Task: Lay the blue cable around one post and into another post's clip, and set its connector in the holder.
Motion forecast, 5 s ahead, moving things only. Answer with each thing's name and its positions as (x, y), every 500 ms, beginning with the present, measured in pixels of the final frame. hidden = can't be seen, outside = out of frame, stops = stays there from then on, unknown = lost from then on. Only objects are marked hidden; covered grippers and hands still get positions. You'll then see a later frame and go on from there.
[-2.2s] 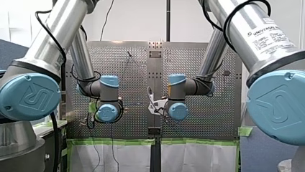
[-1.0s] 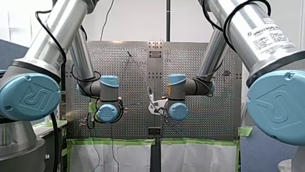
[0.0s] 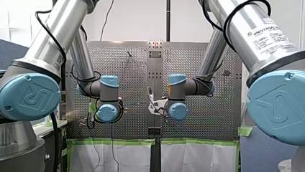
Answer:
blue cable: (119, 135) (119, 135) (119, 135) (119, 136) (119, 137) (118, 137) (118, 137) (117, 135) (118, 130) (119, 125) (119, 120)
robot's left gripper: (120, 105) (120, 105) (120, 105) (120, 105) (120, 105) (119, 106) (118, 111) (117, 112) (116, 106) (116, 96) (115, 93)
robot's right gripper: (165, 102) (165, 102) (165, 102) (165, 102) (167, 111) (167, 111) (167, 111) (166, 109) (168, 99) (169, 87) (169, 77)

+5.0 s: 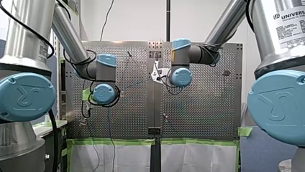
blue cable: (119, 120) (119, 114) (120, 107) (119, 105) (119, 104) (119, 104) (120, 102) (119, 101) (120, 98) (121, 94) (122, 95)
robot's left gripper: (115, 93) (114, 80) (113, 63) (111, 50) (109, 49) (109, 49) (113, 42) (114, 41) (115, 36) (115, 29) (116, 36)
robot's right gripper: (169, 77) (167, 66) (166, 58) (166, 52) (163, 56) (162, 59) (163, 53) (163, 58) (164, 55) (165, 45) (167, 37)

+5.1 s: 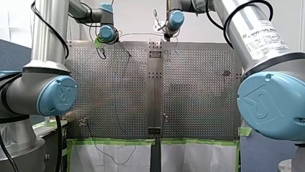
blue cable: (122, 95) (122, 97) (122, 99) (123, 100) (124, 99) (125, 98) (126, 99) (127, 100) (129, 101) (131, 102) (135, 104)
robot's left gripper: (116, 38) (117, 53) (118, 59) stops
robot's right gripper: (167, 35) (168, 26) (169, 34) (173, 41) (181, 48) (186, 55) (188, 73) (189, 93) (192, 105) (197, 120) (203, 140)

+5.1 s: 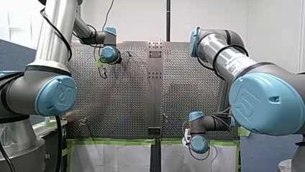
blue cable: (135, 104) (137, 105) (138, 106) (139, 106) (140, 107) (141, 107) (141, 108) (141, 108) (141, 107) (142, 105) (142, 102)
robot's right gripper: (204, 144) (215, 168) outside outside outside outside (217, 166) (205, 153) (213, 142) (210, 130) (205, 113)

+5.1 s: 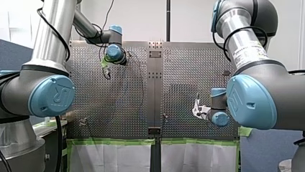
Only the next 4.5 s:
robot's left gripper: (124, 61) (124, 62) (122, 64) (124, 62) (117, 64) (112, 50) (113, 29) (120, 27) (119, 31) (120, 31)
robot's right gripper: (205, 110) (204, 98) (207, 105) (207, 106) (207, 106) (206, 106) stops

